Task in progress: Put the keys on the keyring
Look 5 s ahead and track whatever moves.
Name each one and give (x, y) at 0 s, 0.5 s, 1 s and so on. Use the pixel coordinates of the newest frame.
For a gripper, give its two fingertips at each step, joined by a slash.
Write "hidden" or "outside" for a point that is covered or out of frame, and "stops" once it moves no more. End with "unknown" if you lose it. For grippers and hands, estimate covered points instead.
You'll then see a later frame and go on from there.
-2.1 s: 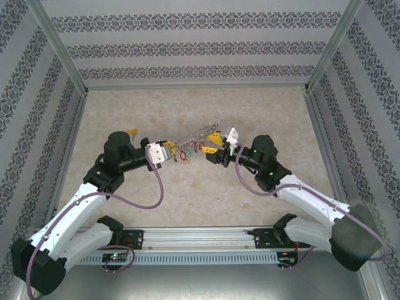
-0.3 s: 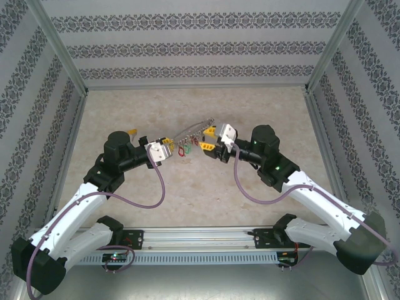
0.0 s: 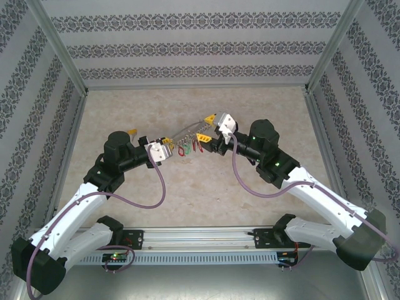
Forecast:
large metal keyring with tagged keys: (189, 134) (191, 146) (193, 157) (194, 162) (197, 167) (197, 167) (197, 162) (198, 144) (197, 133) (197, 127) (196, 125)
robot's left gripper: (172, 142)/(172, 144) (172, 150)/(172, 151) (174, 158)/(174, 160) (176, 162)/(175, 163) (179, 166)/(179, 167) (179, 166)/(179, 167) (178, 163)/(178, 164) (181, 147)/(182, 148) (182, 141)/(182, 142) (181, 137)/(182, 139) (180, 137)/(181, 138)
robot's right gripper: (197, 134)/(205, 121) (204, 153)/(204, 140) (199, 154)/(198, 145) (197, 169)/(195, 161) (198, 173)/(194, 164) (200, 176)/(198, 172) (202, 173)/(199, 166) (205, 160)/(207, 152) (203, 144)/(207, 137) (196, 138)/(199, 134) (198, 132)/(200, 129)

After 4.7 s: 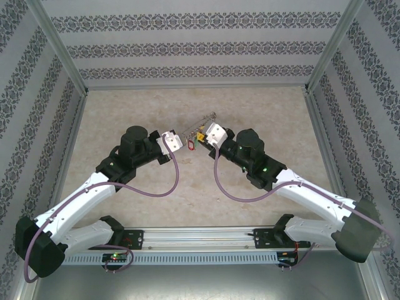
robot's right gripper: (198, 133)/(201, 129) (198, 132)/(199, 130) (195, 133)/(198, 128) (194, 132)/(199, 126) (195, 132)/(199, 127) (193, 139)/(197, 133) (190, 138)/(196, 129) (189, 133)/(194, 126) (191, 131)/(196, 125) (196, 129)/(199, 125) (194, 131)/(196, 128)

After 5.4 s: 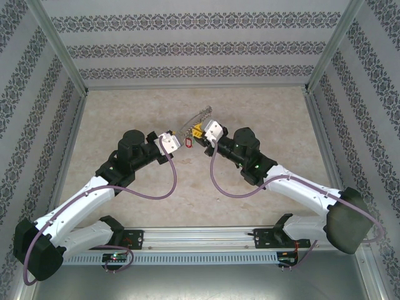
large metal keyring with tagged keys: (194, 123) (190, 122) (193, 127) (194, 129) (192, 128) (191, 127) (191, 127) (191, 126) (192, 130) (199, 140) (205, 152)
robot's left gripper: (179, 136)/(180, 137) (177, 135)/(178, 136) (176, 138)/(177, 139) (179, 140)/(180, 142) (179, 140)/(179, 141) (178, 140)/(179, 141) (178, 139)/(179, 140) (178, 139)/(179, 140) (178, 139)/(179, 141) (174, 139)/(184, 156) (182, 143)/(188, 162)
robot's right gripper: (193, 130)/(195, 127) (190, 125)/(191, 124) (198, 130)/(198, 129) (202, 131)/(203, 130) (200, 129)/(201, 127) (197, 129)/(201, 125) (198, 126)/(200, 124) (194, 124)/(198, 121) (197, 125)/(197, 124) (210, 125)/(211, 125) (212, 142)/(212, 142)

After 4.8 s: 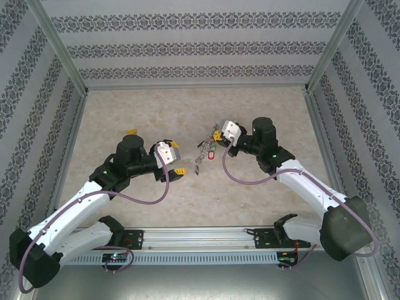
large metal keyring with tagged keys: (207, 145) (203, 161) (198, 168) (197, 168) (197, 168) (196, 168) (194, 167) (193, 166) stops
robot's left gripper: (179, 149)/(186, 169) (192, 146)/(195, 154) (196, 147)/(197, 150) (196, 149)/(198, 157) (195, 155)/(196, 163) (195, 156)/(196, 161) (194, 157)/(195, 161) (193, 154)/(194, 161) (191, 148)/(191, 152) (191, 150)/(192, 155) (191, 152)/(192, 156)
robot's right gripper: (214, 135)/(214, 135) (207, 148)/(207, 147) (200, 156)/(200, 155) (199, 157)/(199, 156) (199, 157)/(199, 156) (198, 158)/(198, 157) (196, 158)/(196, 157) (196, 157)/(196, 156) (196, 156)/(196, 155) (196, 154)/(196, 153) (195, 152)/(195, 151)

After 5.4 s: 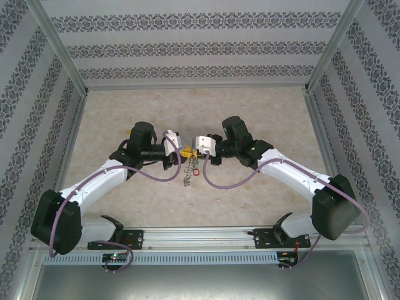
large metal keyring with tagged keys: (191, 163) (190, 164) (188, 165) (189, 169) (198, 180) (204, 188) (204, 187) (204, 187) (204, 186) (202, 180) (199, 172)
robot's left gripper: (191, 151)/(192, 155) (190, 152)/(191, 156) (190, 155)/(190, 156) (188, 159)/(188, 159) (190, 157)/(190, 157) (190, 159)/(191, 161) (201, 170)/(202, 176) (191, 175)/(194, 182) (188, 175)/(192, 179) (191, 171)/(195, 174) (187, 156)/(193, 163)
robot's right gripper: (194, 153)/(194, 152) (192, 153)/(192, 153) (191, 155)/(191, 155) (195, 161)/(195, 154) (198, 161)/(198, 156) (208, 153)/(212, 147) (228, 165)/(234, 166) (217, 186)/(225, 189) (210, 182)/(216, 184) (211, 179)/(213, 181) (208, 171)/(208, 171)

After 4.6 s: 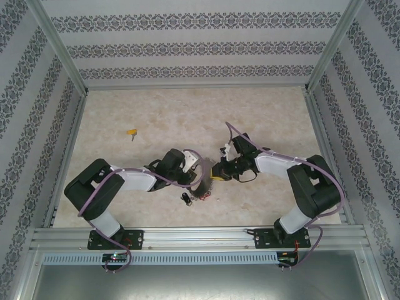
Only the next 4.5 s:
large metal keyring with tagged keys: (201, 179) (199, 170) (200, 169) (201, 169) (202, 168) (203, 164) (202, 154) (201, 143) (203, 140) (206, 138)
robot's left gripper: (191, 171)/(195, 174) (189, 156)/(195, 164) (195, 164)/(199, 177) (195, 169)/(199, 182) (194, 169)/(198, 180) (193, 167)/(194, 171) (192, 170)/(193, 173) (189, 163)/(190, 165) (186, 145)/(188, 147) (189, 153)/(190, 155)
robot's right gripper: (210, 177)/(211, 177) (209, 170)/(209, 170) (210, 167)/(210, 167) (213, 166)/(214, 167) (212, 168)/(212, 168) (212, 165)/(212, 165) (210, 161)/(211, 165) (228, 153)/(231, 160) (226, 144)/(234, 142) (208, 148)/(216, 137)

